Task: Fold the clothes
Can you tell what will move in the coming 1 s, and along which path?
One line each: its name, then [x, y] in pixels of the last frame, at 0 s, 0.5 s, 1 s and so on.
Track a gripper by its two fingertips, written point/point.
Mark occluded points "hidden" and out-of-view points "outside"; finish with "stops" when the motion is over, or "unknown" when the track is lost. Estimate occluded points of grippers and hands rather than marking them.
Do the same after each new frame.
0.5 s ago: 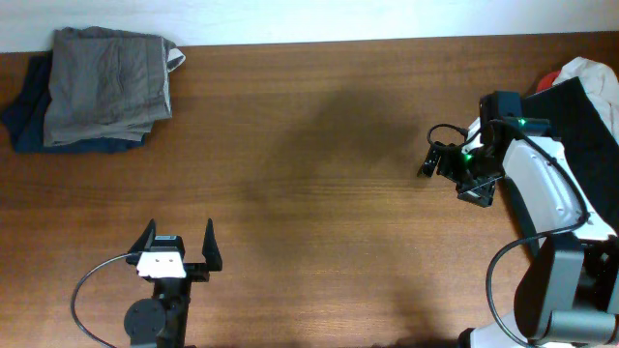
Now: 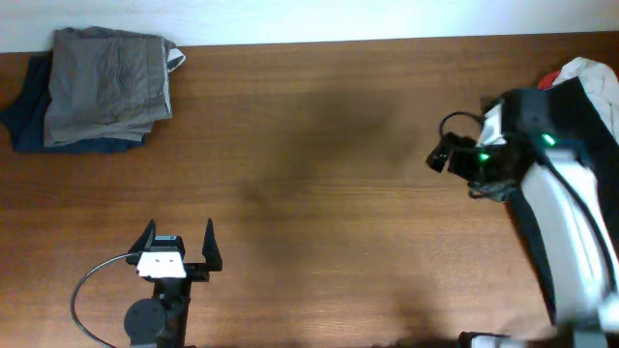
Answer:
robot's right gripper: [428, 162]/[468, 183] [449, 204]/[500, 201] [428, 211]/[478, 203]

